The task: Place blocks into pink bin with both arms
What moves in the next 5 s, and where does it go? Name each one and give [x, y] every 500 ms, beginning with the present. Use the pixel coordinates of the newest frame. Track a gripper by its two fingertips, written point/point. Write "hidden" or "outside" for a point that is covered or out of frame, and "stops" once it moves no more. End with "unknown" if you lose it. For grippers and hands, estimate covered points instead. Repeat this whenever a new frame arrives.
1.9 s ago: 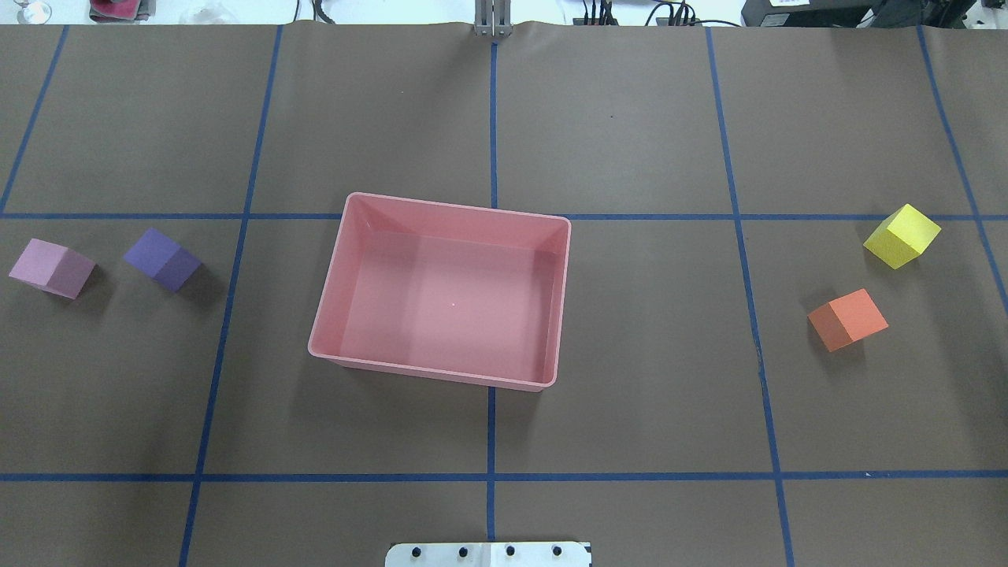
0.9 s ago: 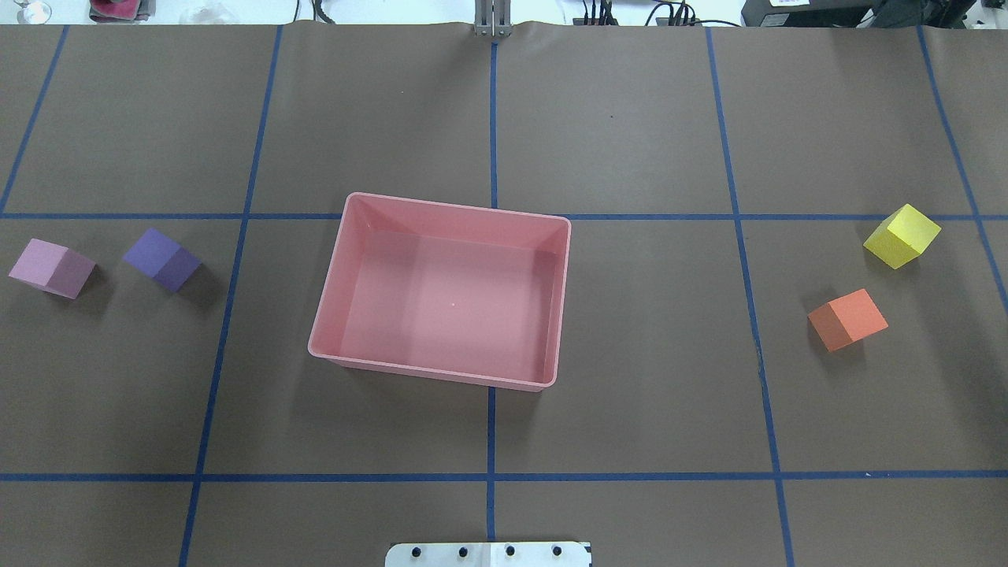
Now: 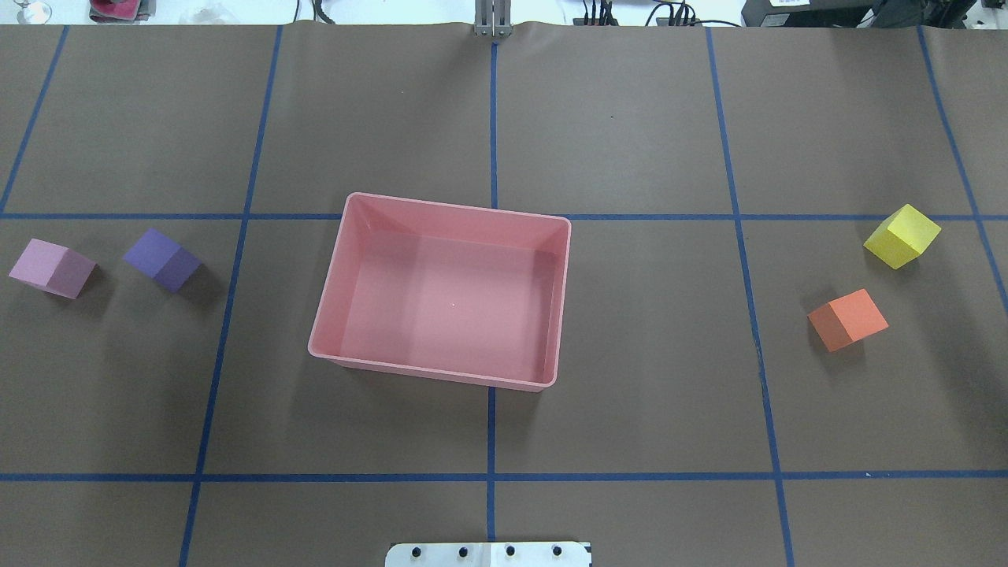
light pink block: [52, 268] [52, 268] [52, 268] [52, 268] [52, 268] [53, 268] [53, 267] [51, 266] [50, 223] [91, 173] [142, 174]
robot's left gripper: outside outside/[31, 246] outside/[43, 258] [16, 257]/[71, 270] [14, 260]/[68, 275] [16, 260]/[70, 274] [28, 256]/[77, 269] [37, 254]/[70, 261] [37, 203]/[79, 206] [74, 164]/[119, 161] [122, 168]/[167, 162]
robot's right gripper: outside outside outside outside outside outside outside outside [992, 179]/outside [893, 210]/[936, 187] [876, 222]/[913, 192]

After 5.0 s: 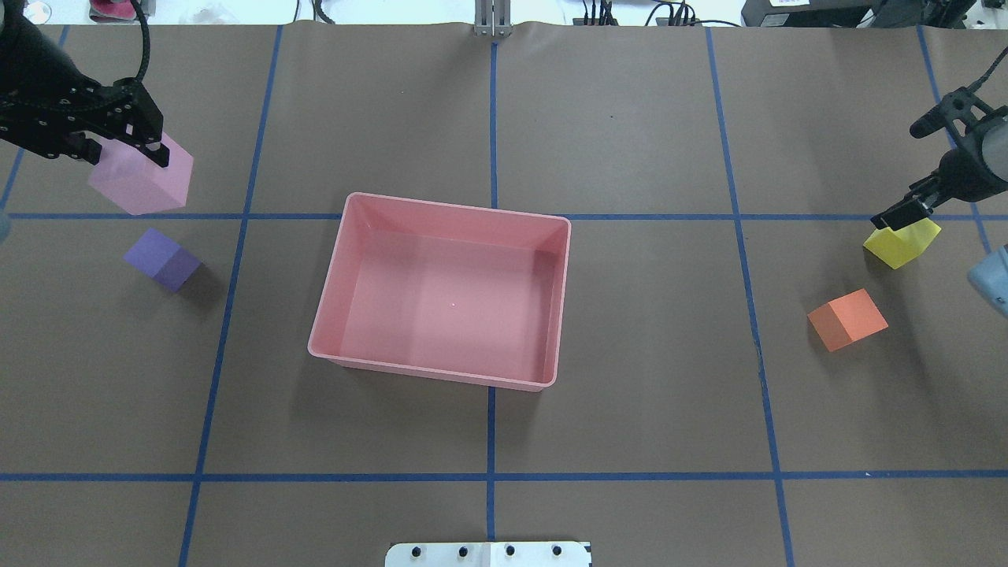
light pink block: [142, 173] [159, 181] [166, 183] [171, 184] [205, 195] [308, 252] [430, 297] [477, 299] [498, 309] stops
yellow block: [901, 236] [901, 236] [901, 236] [898, 237] [900, 229] [912, 194] [919, 158] [920, 148] [856, 151] [729, 193] [641, 227]
robot's left gripper: [121, 168]/[166, 162] [144, 178]/[189, 172] [148, 179]/[193, 172] [150, 179]/[195, 172] [178, 183]/[223, 175] [304, 258]/[349, 250] [430, 298]/[471, 291] [446, 287]/[501, 278] [388, 248]/[463, 244] [230, 188]/[307, 200] [141, 182]/[204, 208]
robot's right gripper: [876, 222]/[913, 192] [886, 233]/[919, 200] [890, 239]/[923, 208] [887, 247]/[919, 218] [884, 237]/[906, 219] [903, 191]/[926, 176] [902, 154]/[928, 142] [900, 138]/[930, 128] [843, 143]/[878, 138] [699, 180]/[741, 181] [585, 227]/[633, 235]

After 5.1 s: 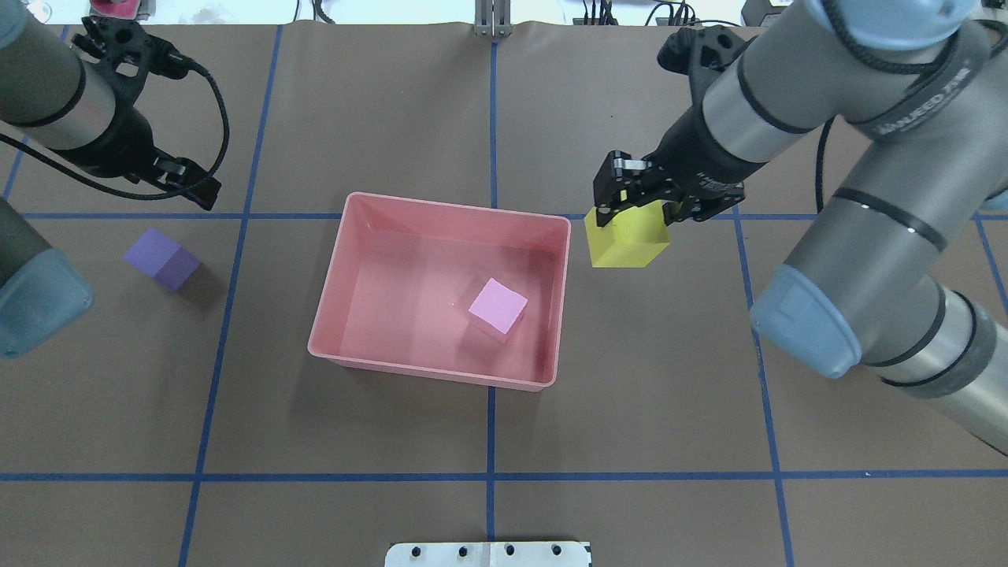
yellow block: [627, 233] [530, 287] [507, 304] [492, 313] [478, 315] [472, 314] [467, 312] [459, 309] [448, 305] [435, 304] [428, 306]
purple block: [162, 260] [162, 260] [162, 260] [162, 260] [162, 260] [162, 260] [164, 261] [164, 261] [169, 268] [176, 259] [221, 225]
robot's left gripper: [138, 186]/[198, 213] [133, 204]/[185, 228] [133, 212]/[186, 233] [132, 217]/[186, 236] [133, 223]/[187, 240] [140, 234]/[193, 250] [145, 247]/[198, 263] [141, 257]/[193, 273] [153, 271]/[187, 281] [148, 271]/[183, 278] [186, 208]/[232, 212]
robot's right gripper: [564, 236]/[612, 245] [501, 269]/[551, 280] [481, 289]/[530, 298] [468, 295]/[516, 304] [455, 298]/[502, 307] [449, 296]/[496, 305] [447, 295]/[494, 303] [435, 292]/[481, 300] [422, 286]/[467, 294] [400, 277]/[466, 290] [446, 267]/[513, 278]

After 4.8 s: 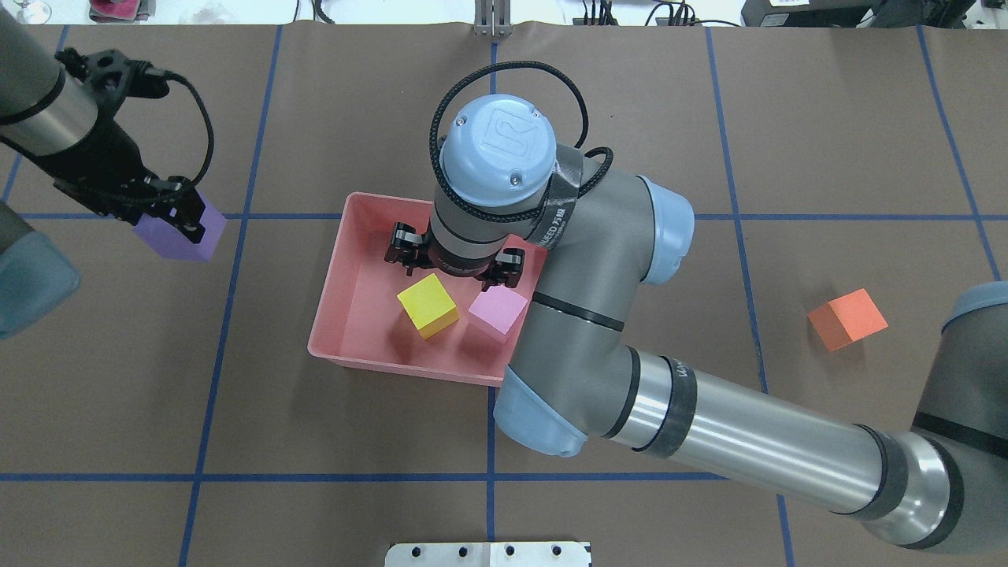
purple block: [180, 227] [314, 221] [385, 229] [389, 223] [398, 239] [405, 252] stops
robot's left gripper: [162, 230]/[203, 236] [283, 219]/[333, 218] [366, 233]/[410, 231] [369, 226]/[412, 224] [360, 215]/[415, 213] [353, 209]/[420, 207] stops
robot's right gripper: [414, 270]/[482, 283] [558, 269]/[627, 269] [716, 267]/[782, 248] [802, 278]/[863, 251] [826, 294]/[878, 272] [832, 301]/[883, 277] [835, 305]/[886, 281] [831, 313]/[881, 291] [823, 318]/[871, 298] [818, 323]/[867, 303] [820, 323]/[854, 308]

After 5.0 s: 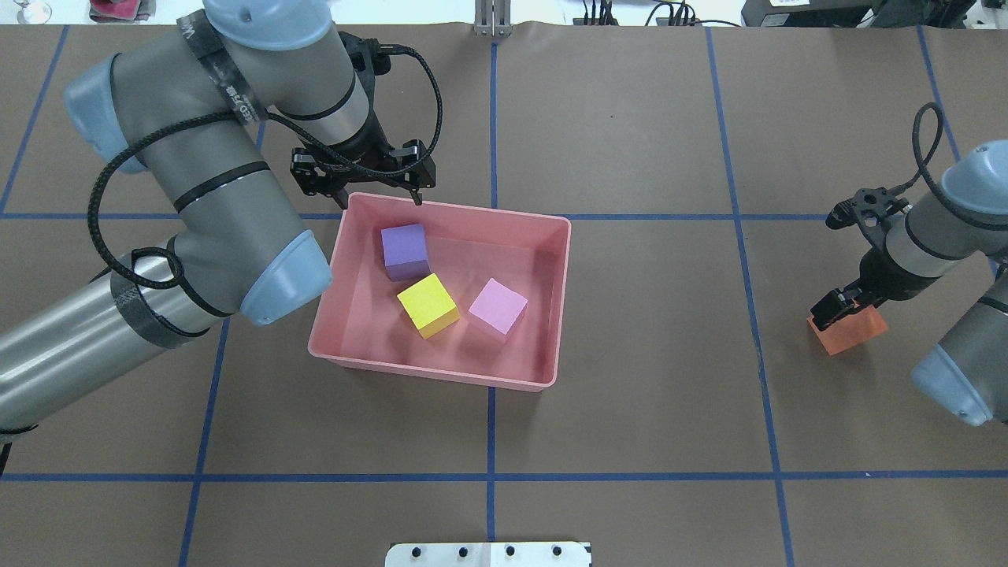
orange block: [847, 323] [770, 281] [692, 239] [602, 222] [487, 264] [456, 253] stops
robot's left gripper: [351, 203]/[418, 200] [310, 182]/[378, 182] [150, 149]/[216, 165] [49, 130]/[113, 151] [32, 132]/[96, 153] [14, 141]/[80, 162] outside/[30, 154] outside outside outside outside
robot's right gripper: [820, 323]/[855, 308] [811, 279]/[842, 269] [679, 189]/[717, 190] [513, 235]/[555, 238] [431, 244]/[474, 248] [416, 237]/[486, 243] [570, 194]/[645, 192] [797, 151]/[873, 139] [936, 152]/[1006, 146] outside outside

